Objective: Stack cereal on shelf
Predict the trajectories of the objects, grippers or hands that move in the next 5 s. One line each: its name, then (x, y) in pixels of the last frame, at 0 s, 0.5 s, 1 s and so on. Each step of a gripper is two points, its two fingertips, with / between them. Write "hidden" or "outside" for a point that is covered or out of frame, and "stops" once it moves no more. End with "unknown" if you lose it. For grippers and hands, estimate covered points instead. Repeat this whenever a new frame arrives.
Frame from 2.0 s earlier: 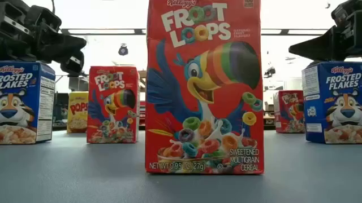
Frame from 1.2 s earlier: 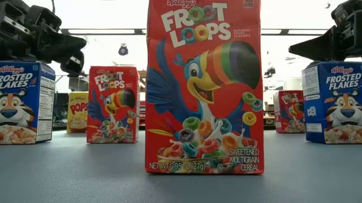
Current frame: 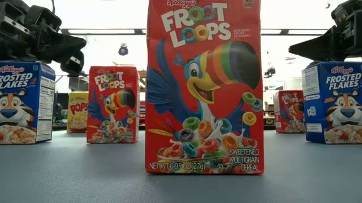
robot's right gripper: (291, 57)/(291, 57) (291, 57)/(291, 57) (291, 57)/(291, 57) (291, 57)/(291, 57) (291, 57)/(291, 57) (291, 57)/(291, 57) (291, 55)/(291, 56) (311, 2)/(309, 4) (322, 45)/(320, 46) (350, 25)/(346, 27) (335, 29)/(331, 31)

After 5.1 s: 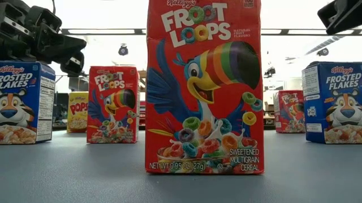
robot's right gripper: (336, 29)/(330, 31) (339, 32)/(320, 39) (347, 35)/(322, 48) (337, 50)/(314, 61) (338, 62)/(316, 72) (346, 49)/(318, 63) (360, 59)/(325, 73) outside/(330, 89) stops

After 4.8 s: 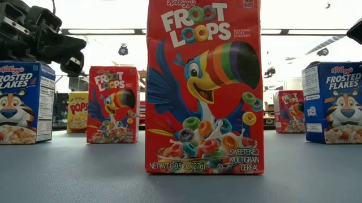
blue Frosted Flakes box: (338, 103) (338, 103) (338, 103) (337, 103) (336, 99) (335, 82) (325, 53) (306, 26) (291, 21) (282, 18) hidden
robot's right gripper: outside/(331, 90) outside/(331, 89) outside/(331, 89) (355, 79)/(330, 87) (351, 79)/(332, 85) (347, 57)/(328, 66) (322, 25)/(310, 34) outside/(295, 7) (287, 1)/(282, 11) outside/(265, 1) outside/(232, 2)

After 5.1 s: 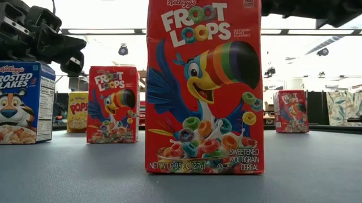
robot's right gripper: outside/(226, 2) (210, 23)/(210, 27) (222, 26)/(222, 30) (223, 44)/(222, 48) (219, 51)/(218, 55) (221, 47)/(220, 52) (227, 31)/(225, 38) (242, 13)/(237, 21) (260, 13)/(254, 23) (261, 27)/(255, 37) (254, 29)/(248, 36)

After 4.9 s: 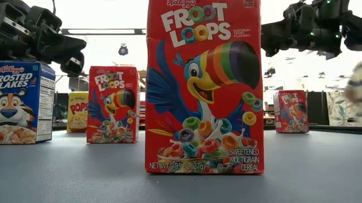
robot's left gripper: (84, 46)/(84, 46) (84, 46)/(84, 46) (85, 30)/(85, 30) (86, 15)/(86, 15) (87, 26)/(87, 26) outside (38, 23)/(32, 16) (38, 51)/(29, 37) (27, 69)/(13, 60) (21, 81)/(5, 77) (22, 81)/(6, 78)
robot's right gripper: (257, 29)/(251, 37) (238, 37)/(232, 44) (238, 30)/(231, 38) (239, 31)/(232, 38) (240, 28)/(233, 36) (247, 22)/(238, 31) stops

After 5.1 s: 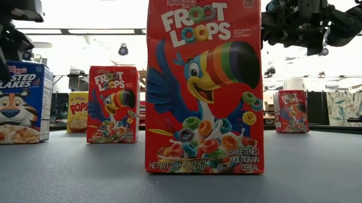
blue Frosted Flakes box: (19, 102) (25, 80) (44, 50) (88, 28) (125, 21) (154, 11) hidden hidden hidden hidden hidden
robot's left gripper: (21, 81)/(7, 78) (21, 73)/(10, 70) (50, 27)/(43, 20) (83, 13)/(81, 9) (118, 8)/(118, 8) outside outside outside outside (178, 1)/outside (180, 1)/outside
robot's right gripper: (248, 20)/(239, 29) (247, 21)/(238, 30) (244, 20)/(236, 30) (240, 19)/(234, 27) (240, 14)/(234, 24) (237, 16)/(230, 26) (227, 17)/(220, 28) (216, 21)/(207, 33) (218, 14)/(206, 31) (216, 17)/(205, 34) (212, 22)/(202, 38)

